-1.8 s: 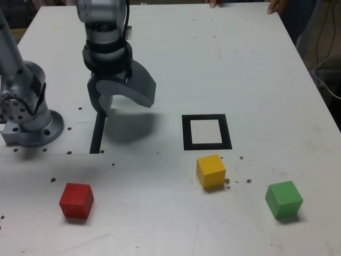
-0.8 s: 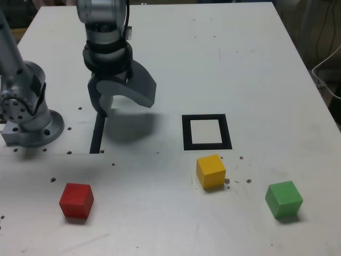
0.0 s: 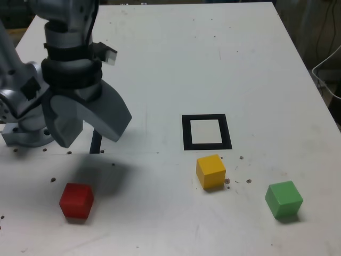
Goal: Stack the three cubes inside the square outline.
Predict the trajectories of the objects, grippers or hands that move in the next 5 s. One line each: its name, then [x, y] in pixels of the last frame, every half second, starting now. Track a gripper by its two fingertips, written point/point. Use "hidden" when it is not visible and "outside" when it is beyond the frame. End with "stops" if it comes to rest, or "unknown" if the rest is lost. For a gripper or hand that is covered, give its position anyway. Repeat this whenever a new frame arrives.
red cube: [76, 201] [76, 201] [76, 201] [76, 201] [75, 201] [74, 202] [75, 202] [86, 168] [145, 140] [181, 118] [196, 117]
gripper: [125, 152]/[75, 140] [115, 170]/[60, 162] [109, 190]/[55, 181] [111, 204]/[62, 196] [79, 201]/[57, 197] [77, 206]/[61, 203] [75, 204]/[67, 203] [84, 171]/[79, 170] [143, 141]/[139, 140] [179, 116]/[175, 116] [192, 119]/[188, 118]

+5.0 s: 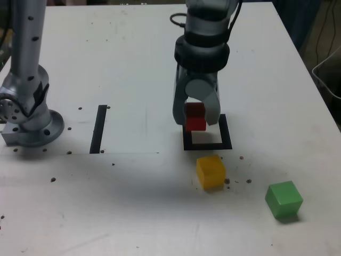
red cube: [196, 117] [199, 120] [201, 123] [203, 124] [206, 124] [206, 124] [206, 124] [206, 124] [206, 124] hidden hidden
gripper: [192, 119]/[188, 118] [199, 122]/[195, 122] [204, 126]/[194, 125] [215, 130]/[192, 127] [240, 129]/[195, 124] [236, 120]/[188, 116] [229, 123]/[179, 120] [236, 128]/[182, 128] [234, 143]/[181, 145] [236, 179]/[186, 177] [238, 174]/[195, 173]

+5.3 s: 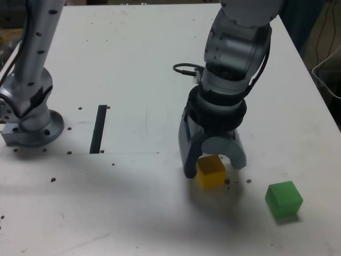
yellow cube: [211, 171] [212, 172] [216, 171] [217, 154] [207, 111] [205, 101] [207, 107] stops
gripper: [227, 169]/[194, 169] [226, 179]/[198, 178] [215, 178]/[203, 178] [210, 160]/[205, 159] [197, 101]/[192, 100] [200, 110]/[196, 109] [203, 110]/[198, 109] [205, 113]/[198, 112] [206, 113]/[198, 112] [212, 116]/[197, 113] [229, 118]/[198, 113]

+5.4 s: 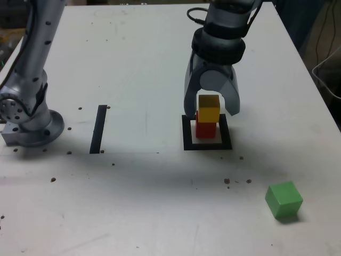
green cube: [284, 199] [284, 199] [284, 199] [284, 199] [284, 199] [284, 199] [284, 199] [284, 199] [286, 199] [288, 196] [280, 180]
gripper: [239, 118]/[193, 109] [233, 115]/[186, 106] [232, 111]/[184, 103] [254, 116]/[196, 119] [279, 162]/[222, 168] [307, 192]/[248, 195] [318, 195]/[263, 197] [312, 201]/[267, 203] [299, 198]/[271, 200] [287, 199]/[275, 201] [279, 187]/[270, 188]

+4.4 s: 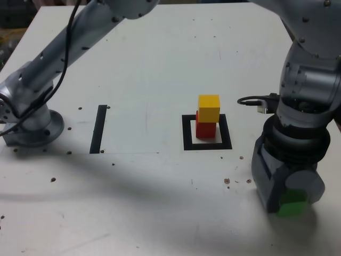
green cube: [290, 199] [282, 183] [244, 128] [214, 92] [209, 86] [207, 91] [210, 93] stops
gripper: [289, 199]/[274, 201] [283, 191]/[273, 193] [243, 133]/[233, 133] [209, 91]/[200, 91] [206, 90]/[198, 89] [209, 95]/[196, 94] [228, 99]/[198, 97] [243, 96]/[195, 94] [242, 90]/[194, 88] [238, 90]/[189, 88] [197, 83]/[147, 79]

